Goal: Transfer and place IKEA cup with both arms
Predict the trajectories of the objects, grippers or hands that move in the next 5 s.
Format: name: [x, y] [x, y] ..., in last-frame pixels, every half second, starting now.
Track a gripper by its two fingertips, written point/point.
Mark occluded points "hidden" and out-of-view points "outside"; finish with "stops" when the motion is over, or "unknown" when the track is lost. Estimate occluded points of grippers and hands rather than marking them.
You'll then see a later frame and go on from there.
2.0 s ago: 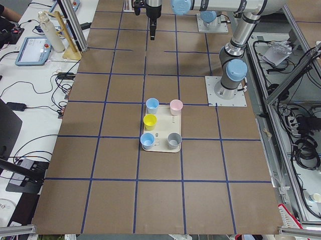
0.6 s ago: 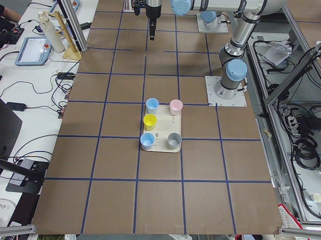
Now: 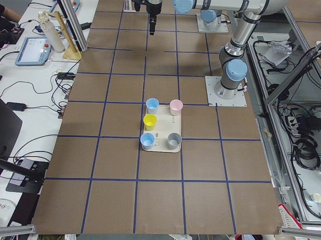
robot's left gripper: [152, 35]/[153, 24] [158, 29]/[158, 15] [165, 21]/[166, 5] [166, 19]/[168, 2] [162, 19]/[162, 3] [159, 18]/[159, 3] [160, 18]/[160, 2] [160, 14]/outside [162, 11]/outside [162, 8]/outside [162, 4]/outside

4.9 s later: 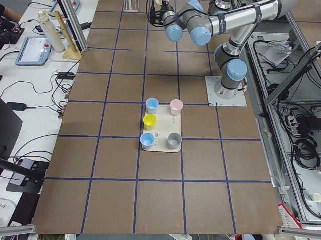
cream plastic cup: [161, 2] [162, 1] hidden hidden hidden [170, 18] [172, 44] [175, 72] [176, 92] hidden hidden
robot's left gripper: [162, 5]/outside [162, 2]/outside [162, 0]/outside outside [166, 4]/[166, 3] [170, 24]/[170, 23] [172, 52]/[172, 51] [173, 78]/[173, 77] [176, 103]/[176, 103] [177, 120]/[177, 119] [175, 127]/[175, 127]

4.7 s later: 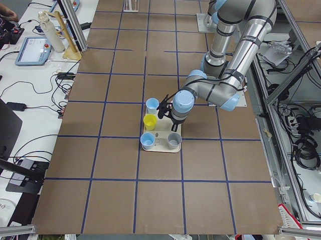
robot's left gripper: [176, 125]/[176, 124] [174, 128]/[174, 127] [171, 129]/[171, 128] [172, 129]/[172, 128] [172, 129]/[172, 128] [172, 132]/[174, 126] [172, 133]/[176, 119] [167, 120]/[172, 107] [160, 93]/[164, 82] [156, 64]/[157, 53] [158, 39]/[157, 29]

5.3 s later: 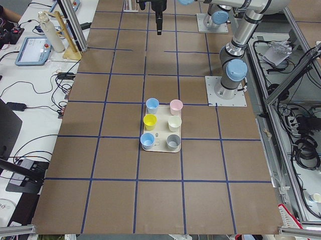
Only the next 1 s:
robot's left gripper: [159, 35]/[159, 26] [151, 38]/[151, 28] [152, 38]/[152, 29]

